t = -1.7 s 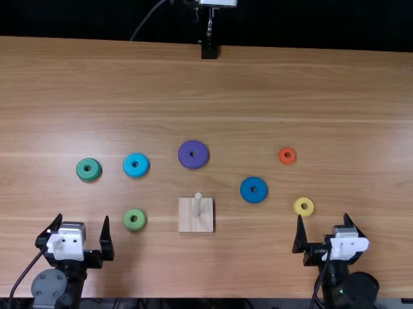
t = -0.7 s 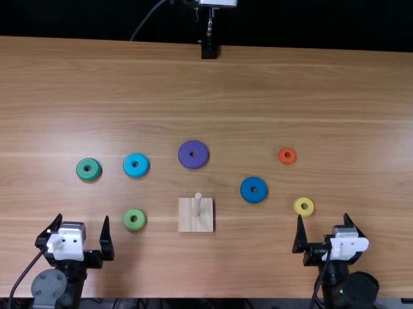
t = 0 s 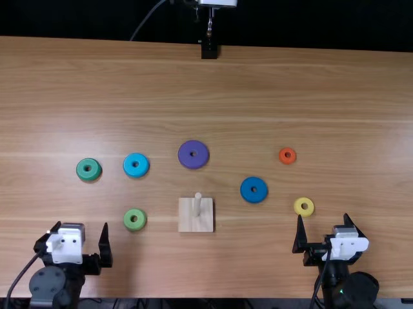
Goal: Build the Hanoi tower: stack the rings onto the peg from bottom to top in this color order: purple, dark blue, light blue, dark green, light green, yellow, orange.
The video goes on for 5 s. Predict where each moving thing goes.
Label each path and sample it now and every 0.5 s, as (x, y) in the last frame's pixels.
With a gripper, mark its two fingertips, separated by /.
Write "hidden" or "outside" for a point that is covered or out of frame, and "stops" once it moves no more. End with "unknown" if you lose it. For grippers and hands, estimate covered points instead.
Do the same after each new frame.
robot's left gripper: (62, 222)/(106, 223) (59, 183)/(108, 189) (97, 153)/(141, 160) (137, 133)/(178, 144) (157, 135)/(194, 147) (169, 137)/(203, 152) (174, 135)/(207, 149) (176, 139)/(209, 154) (176, 144)/(208, 159) (179, 149)/(211, 164) (180, 152)/(212, 167)

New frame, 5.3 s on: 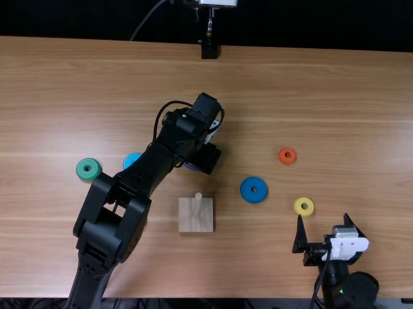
purple ring: (194, 156) (183, 163) (175, 165) (174, 161) (174, 167) (183, 176) (188, 188) (190, 195) (193, 197) (195, 200) (196, 201)
robot's left gripper: (183, 153)/(209, 165) (178, 155)/(205, 167) (161, 162)/(191, 173) (157, 157)/(191, 166) (157, 164)/(193, 172) (168, 173)/(206, 181) (173, 185)/(211, 193) (174, 194)/(211, 203) (180, 197)/(217, 207) stops

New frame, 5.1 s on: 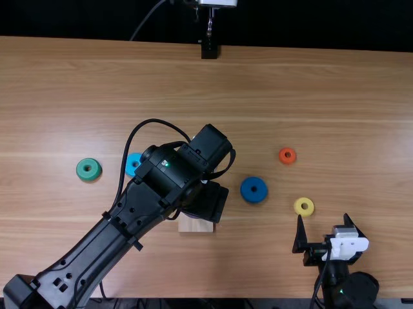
purple ring: (196, 201) (195, 198) (201, 191) (201, 203) stops
wooden base with peg: (196, 214) (196, 214) (201, 207) stops
robot's left gripper: (179, 198)/(216, 208) (178, 195)/(214, 204) (184, 187)/(221, 196) (181, 187)/(222, 197) (165, 163)/(208, 168) (133, 143)/(176, 148) (104, 134)/(149, 137) (78, 159)/(123, 163) (66, 205)/(109, 207) (72, 212)/(113, 214) (70, 217)/(111, 218)

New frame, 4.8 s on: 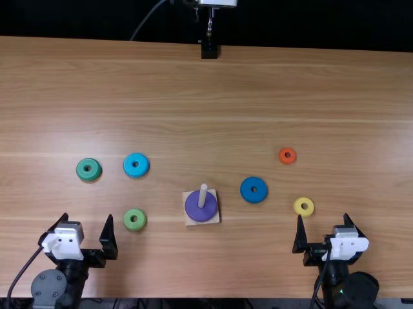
robot's right gripper: (300, 216)/(343, 214) (300, 216)/(343, 214) (300, 216)/(343, 214) (302, 217)/(346, 216) (322, 185)/(372, 184) (267, 176)/(309, 171) (237, 192)/(275, 187) (232, 190)/(269, 187) (232, 192)/(268, 189) (236, 190)/(271, 188) (239, 191)/(269, 190)

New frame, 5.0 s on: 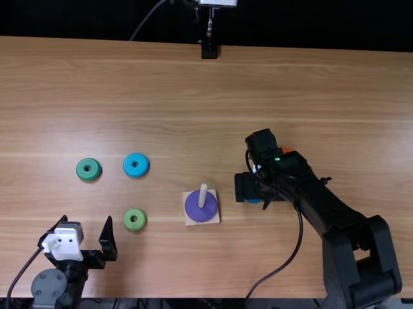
dark blue ring: (254, 190) (259, 186) (262, 176) hidden hidden hidden hidden hidden hidden hidden hidden
robot's right gripper: (239, 191)/(269, 190) (246, 187)/(273, 185) (248, 180)/(277, 176) (224, 182)/(255, 172) (212, 178)/(243, 167) (203, 183)/(233, 170) (194, 190)/(224, 175) (193, 190)/(223, 176) (191, 192)/(221, 177) (188, 197)/(217, 182) (187, 200)/(220, 182)

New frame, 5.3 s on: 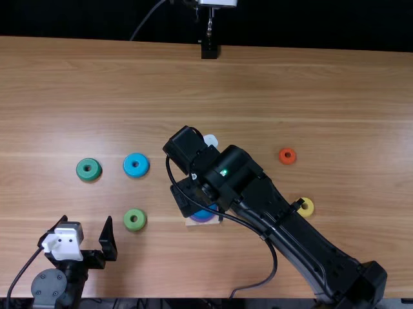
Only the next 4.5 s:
robot's right gripper: (183, 198)/(219, 179) (191, 134)/(232, 124) (286, 104)/(332, 107) (329, 159)/(378, 164) (319, 198)/(364, 203) (308, 209)/(351, 212) (310, 222)/(351, 228) stops

